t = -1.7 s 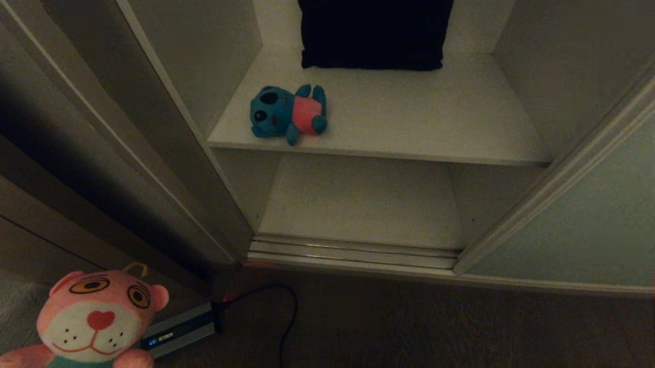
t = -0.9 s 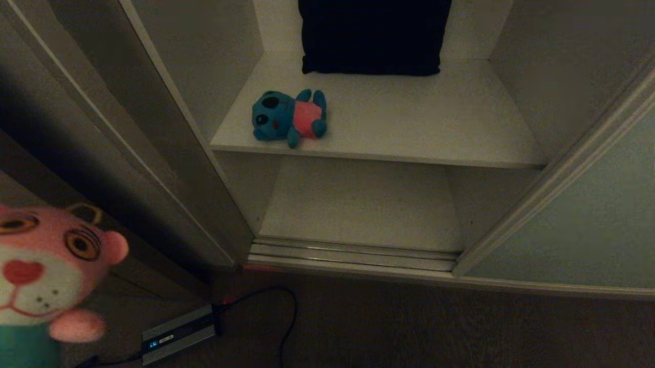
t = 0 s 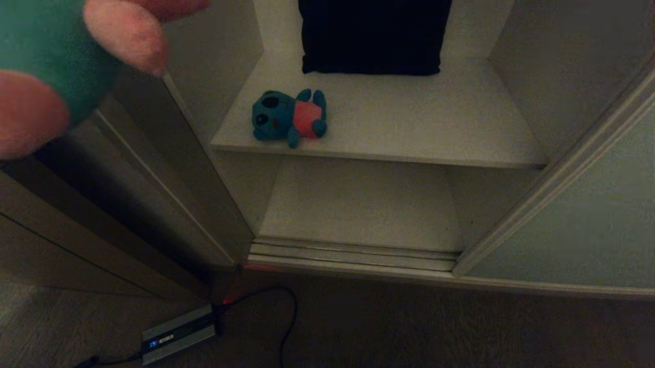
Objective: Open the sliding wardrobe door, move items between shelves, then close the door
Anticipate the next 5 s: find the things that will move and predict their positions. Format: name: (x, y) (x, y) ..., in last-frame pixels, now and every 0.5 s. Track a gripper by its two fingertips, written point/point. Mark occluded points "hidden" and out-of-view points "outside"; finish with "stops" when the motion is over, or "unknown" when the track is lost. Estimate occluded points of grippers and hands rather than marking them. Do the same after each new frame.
pink plush toy with teal shirt: (63, 59) (266, 44) (331, 62) (355, 94) (362, 102) (363, 99) (363, 102) (363, 108) (363, 113) stops
left gripper: outside (233, 49)/(229, 34) (320, 71)/(310, 57) (354, 105)/(340, 90) (363, 114)/(339, 90) (367, 111)/(329, 72) (364, 88)/(319, 50) (353, 48)/(308, 23) (327, 25)/(285, 13) (197, 115)/(183, 107) outside

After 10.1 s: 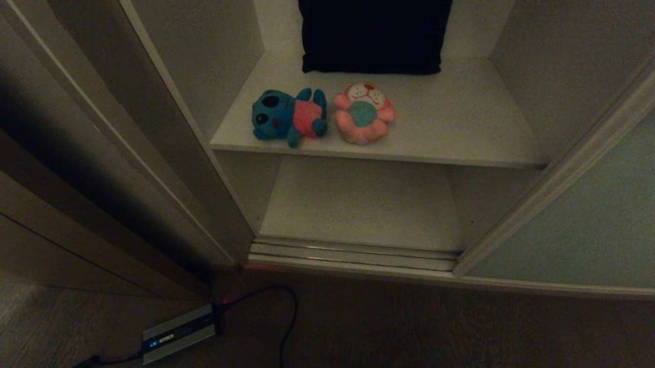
pale green sliding wardrobe door: (585, 215) (585, 215) (585, 215) (583, 209) (575, 190) (564, 171) (554, 162) (551, 160) (547, 158) (541, 155) (512, 147)
right gripper: outside outside outside outside (596, 93)/(600, 84) (611, 108)/(614, 98) (609, 69)/(613, 58) (580, 32)/(584, 22) (552, 28)/(556, 18) (528, 29)/(532, 20) (523, 40)/(527, 29)

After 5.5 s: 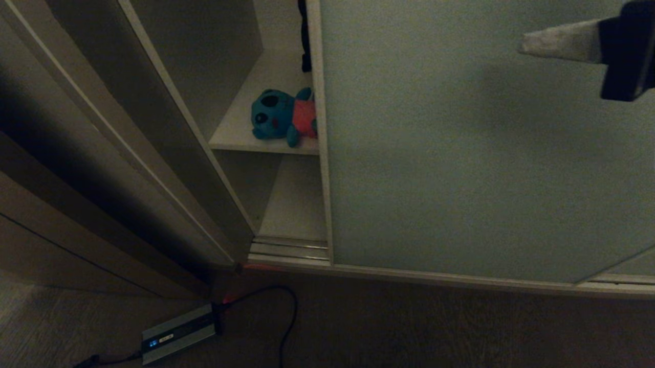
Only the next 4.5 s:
pale green sliding wardrobe door: (485, 139) (452, 133) (420, 128) (393, 122) (383, 120) stops

